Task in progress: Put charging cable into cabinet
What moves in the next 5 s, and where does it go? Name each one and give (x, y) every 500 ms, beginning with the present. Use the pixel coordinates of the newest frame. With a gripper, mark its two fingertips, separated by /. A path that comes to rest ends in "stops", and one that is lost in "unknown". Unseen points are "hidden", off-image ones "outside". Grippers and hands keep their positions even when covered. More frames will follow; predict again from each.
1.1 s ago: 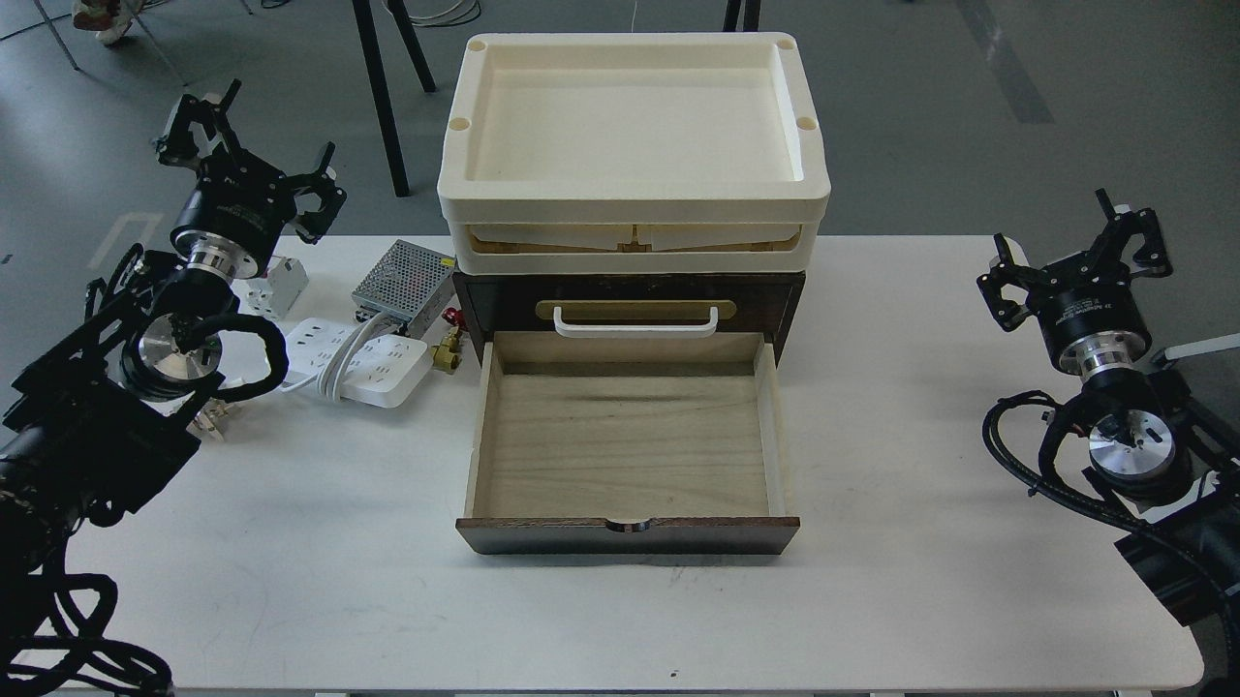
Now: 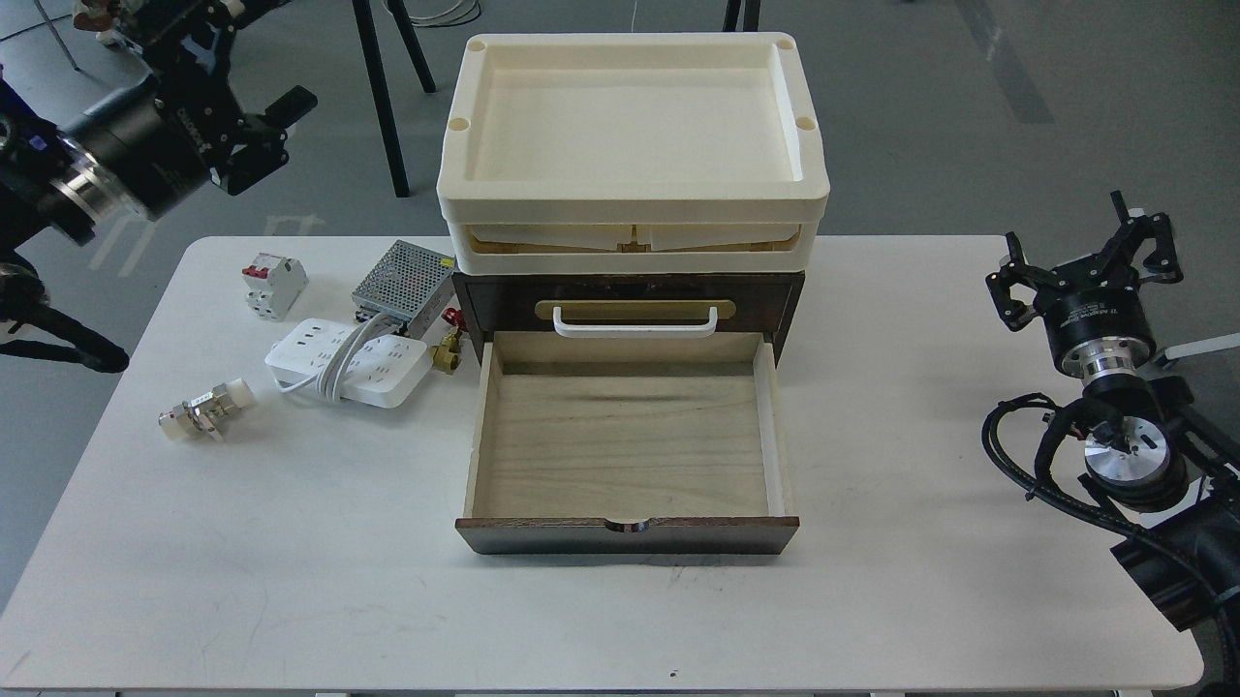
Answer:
white power strip with wrapped cable: (349, 362) (349, 362) (349, 362) (349, 362) (351, 360) (333, 305) (299, 146) (455, 136) (644, 409) (655, 465) (611, 418)
robot's left gripper: (286, 15)/(316, 105) (372, 227)/(307, 210) (382, 331)/(331, 301) (372, 342)/(336, 321) (355, 344)/(346, 339) (349, 287)/(347, 286) (222, 98)/(219, 96) (534, 68)/(532, 65) (721, 428)/(720, 424) (652, 422)/(650, 418) (615, 395)/(608, 385)

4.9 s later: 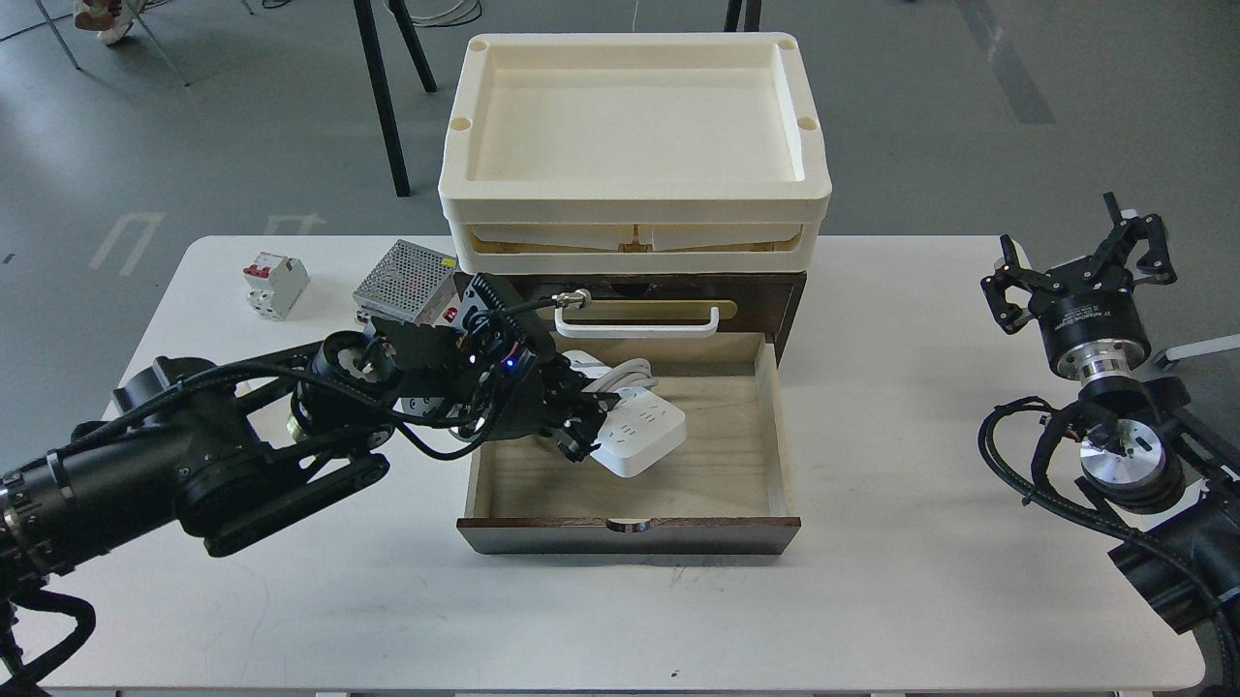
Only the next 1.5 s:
white power strip with wrapped cable: (612, 412) (605, 449) stops
robot's left gripper: (612, 394)/(608, 387) (641, 420)/(605, 372) (713, 108)/(670, 150) outside/(314, 16)

